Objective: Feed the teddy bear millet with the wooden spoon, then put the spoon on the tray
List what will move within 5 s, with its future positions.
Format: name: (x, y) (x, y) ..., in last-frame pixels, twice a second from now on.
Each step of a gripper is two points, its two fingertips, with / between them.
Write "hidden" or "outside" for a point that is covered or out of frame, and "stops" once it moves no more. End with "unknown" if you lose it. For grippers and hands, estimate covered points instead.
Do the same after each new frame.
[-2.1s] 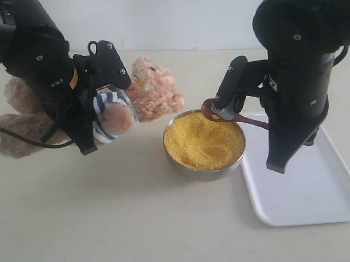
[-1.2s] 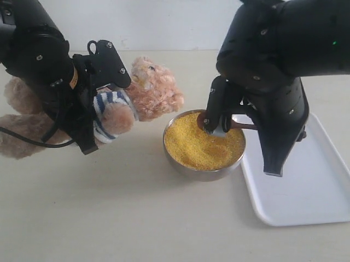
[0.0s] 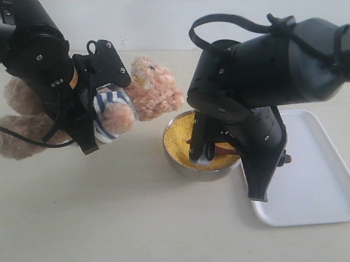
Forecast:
teddy bear in striped shirt: (90, 111) (90, 111) (90, 112) (90, 112) (90, 112) (90, 112) (92, 112) (94, 113) (96, 115) (98, 119) (99, 119)
dark wooden spoon: (236, 152) (236, 151) (236, 148) (237, 145) (240, 143) (248, 145) (244, 131) (233, 117) (229, 115) (229, 115) (221, 103)
robot's left gripper: (79, 116)/(85, 128) (79, 117)/(85, 129) (80, 117)/(86, 129) (80, 117)/(86, 129) (80, 118)/(86, 129) (80, 118)/(86, 129) (81, 118)/(87, 130) (85, 118)/(91, 130) (87, 121)/(92, 133) (88, 126)/(94, 137) (89, 127)/(95, 138)
robot's right gripper: (276, 163)/(276, 153) (275, 163)/(276, 154) (275, 161)/(276, 151) (276, 158)/(277, 148) (277, 154)/(278, 144) (284, 164)/(287, 155) (284, 153)/(287, 144) (268, 133)/(272, 125) (264, 137)/(268, 130) stops

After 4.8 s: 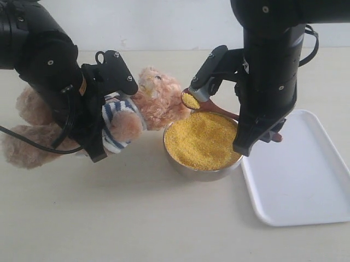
teddy bear in striped shirt: (98, 119) (101, 120) (103, 121) (104, 122) (104, 122) (107, 120) stops
dark wooden spoon: (229, 115) (209, 87) (206, 89) (203, 91) (192, 90) (183, 77) (174, 95) (184, 91) (187, 90) (181, 91) (181, 90)
robot's left gripper: (88, 126)/(94, 138) (91, 127)/(96, 138) (95, 130)/(100, 142) (95, 130)/(100, 142) (95, 130)/(101, 141) (98, 128)/(104, 139) (98, 127)/(104, 139) (98, 127)/(104, 139) (99, 127)/(104, 138) (99, 127)/(105, 138) (96, 129)/(101, 140)
robot's right gripper: (264, 138)/(268, 130) (243, 114)/(248, 107) (236, 120)/(242, 113) (232, 122)/(238, 116) (218, 120)/(225, 115) (208, 110)/(215, 105) (200, 124)/(207, 119) (211, 122)/(217, 116) (212, 119)/(218, 112) (215, 114)/(220, 107) (212, 112)/(217, 104)

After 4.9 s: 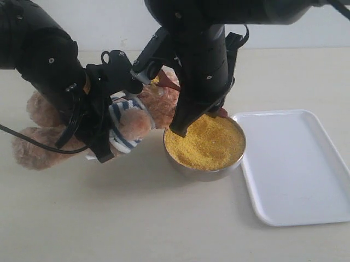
dark wooden spoon: (180, 90) (181, 88) (179, 83) (175, 78) (170, 78) (169, 68) (171, 57) (172, 52) (173, 46) (173, 43) (174, 38)
robot's right gripper: (211, 113)/(216, 105) (214, 110)/(218, 102) (210, 103)/(215, 95) (208, 97)/(212, 89) (204, 99)/(208, 90) (208, 82)/(211, 73) (209, 74)/(212, 64) (212, 67)/(214, 57) (214, 55)/(216, 45) (215, 54)/(216, 44) (216, 47)/(217, 36)

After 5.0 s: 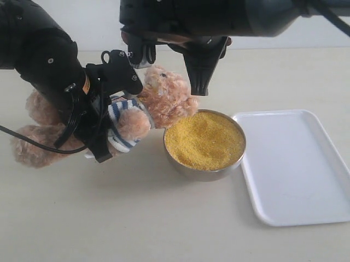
teddy bear in striped shirt: (106, 118) (105, 117) (103, 116) (100, 112) (85, 101) (80, 100) (76, 96) (74, 93) (77, 99) (80, 105) (83, 112)
dark wooden spoon: (174, 38) (173, 43) (181, 41) (226, 10) (214, 29) (216, 75) (224, 82) (232, 90) (257, 97) (289, 117) (291, 139)
robot's left gripper: (98, 126)/(103, 137) (97, 125)/(102, 136) (95, 121)/(101, 133) (91, 119)/(97, 131) (74, 111)/(82, 122) (70, 111)/(79, 122) (64, 110)/(75, 119) (69, 107)/(81, 115) (72, 115)/(85, 121) (78, 119)/(91, 123) (86, 128)/(99, 132)
robot's right gripper: (216, 47)/(217, 36) (217, 44)/(218, 33) (213, 65)/(215, 56) (255, 49)/(263, 42) (238, 67)/(246, 61) (244, 112)/(251, 106) (255, 136)/(262, 130) (259, 128)/(267, 122) (269, 147)/(277, 141) (310, 154)/(319, 151) (314, 181)/(323, 179)

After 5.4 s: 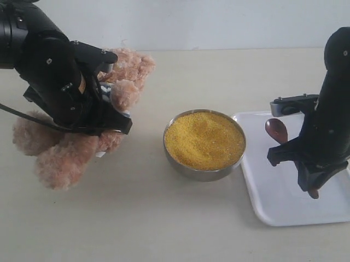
teddy bear in striped shirt: (86, 117) (92, 128) (96, 135) (96, 135) (98, 136) (102, 136) stops
robot's left gripper: (87, 129)/(100, 133) (94, 142)/(106, 145) (100, 146)/(113, 148) (101, 145)/(113, 148) (101, 146)/(115, 149) (94, 145)/(125, 151) (89, 146)/(126, 153) (81, 139)/(122, 145) (72, 123)/(115, 130) (20, 65)/(35, 67) outside
robot's right gripper: (303, 188)/(312, 186) (301, 182)/(312, 181) (303, 182)/(314, 181) (297, 188)/(331, 182) (299, 153)/(335, 147) (299, 153)/(335, 147) (299, 153)/(335, 147) (299, 152)/(335, 147) (300, 152)/(335, 146) (336, 106)/(337, 106) outside

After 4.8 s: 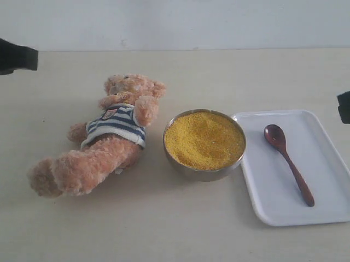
robot's left gripper: (2, 62)/(5, 62) outside outside outside outside outside outside outside outside outside outside
robot's right gripper: (344, 112)/(345, 112) outside outside outside outside outside stops

